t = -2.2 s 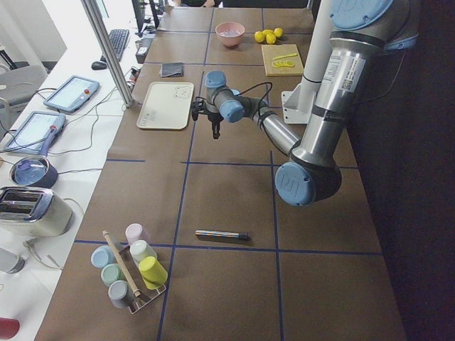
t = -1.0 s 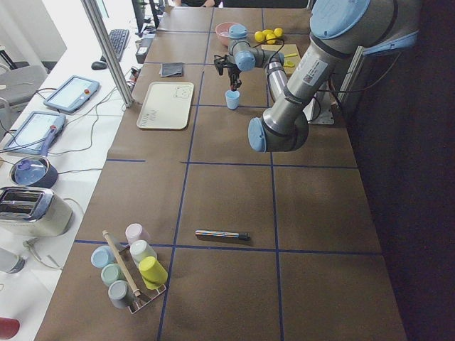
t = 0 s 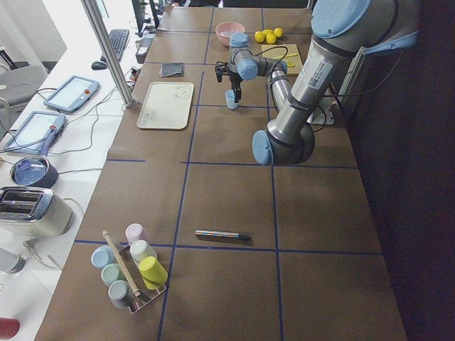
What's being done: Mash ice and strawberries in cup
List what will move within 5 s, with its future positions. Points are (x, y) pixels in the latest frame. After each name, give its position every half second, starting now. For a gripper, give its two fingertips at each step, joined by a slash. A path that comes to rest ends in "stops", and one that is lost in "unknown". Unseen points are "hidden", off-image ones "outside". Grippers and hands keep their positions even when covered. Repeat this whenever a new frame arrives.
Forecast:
steel muddler with black tip: (222, 234) (222, 234) (222, 234) (222, 234) (222, 234) (222, 234) (222, 234) (222, 234) (222, 234) (222, 234) (215, 220)
robot's left gripper: (236, 102)/(233, 90) (224, 132)/(226, 118) (206, 170)/(214, 153) (197, 215)/(207, 193) (190, 234)/(196, 210) (194, 239)/(199, 216) (201, 243)/(206, 222) (204, 243)/(209, 222) (206, 242)/(210, 225) (207, 238)/(210, 229) (204, 230)/(206, 224)

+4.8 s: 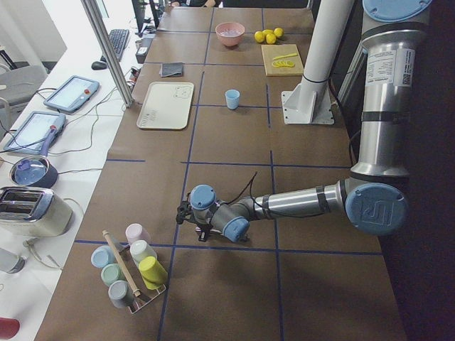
steel muddler with black tip: (221, 234) (208, 206) (202, 159) (202, 108) (215, 88) (229, 68) (236, 70) (237, 72) (234, 72) stops
robot's left gripper: (207, 236)/(209, 230) (198, 214)/(201, 208) (187, 155)/(192, 152) (202, 104)/(207, 101) (218, 76)/(223, 74) (224, 58)/(229, 56) (234, 58)/(239, 57) (234, 63)/(239, 62) (231, 62)/(236, 62) (229, 69)/(234, 68) (231, 73)/(236, 72)

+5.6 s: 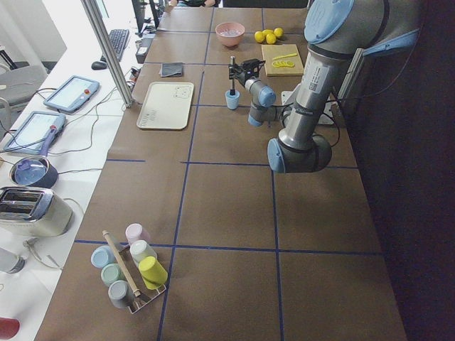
steel muddler with black tip: (232, 76) (233, 75) (234, 74) (233, 87) (230, 113) (228, 139) (228, 164) (227, 183) (224, 197) (221, 211) (220, 220)
robot's left gripper: (230, 66)/(234, 65) (230, 46)/(234, 45) (227, 55)/(232, 54) (224, 75)/(227, 73) (216, 102)/(219, 100) (214, 139)/(217, 137) (214, 169)/(216, 166) (210, 191)/(211, 187) (206, 211)/(208, 206) (205, 220)/(207, 215) (205, 225)/(207, 217)

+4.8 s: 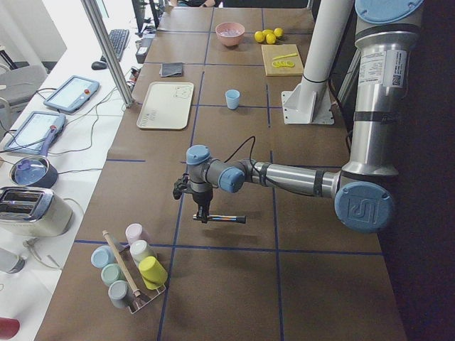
robot's left gripper: (205, 223)/(207, 218) (203, 226)/(207, 212) (194, 228)/(201, 210) (188, 238)/(195, 214) (193, 249)/(198, 221) (198, 259)/(204, 231) (203, 264)/(208, 236) (208, 268)/(212, 239) (214, 271)/(217, 242) stops

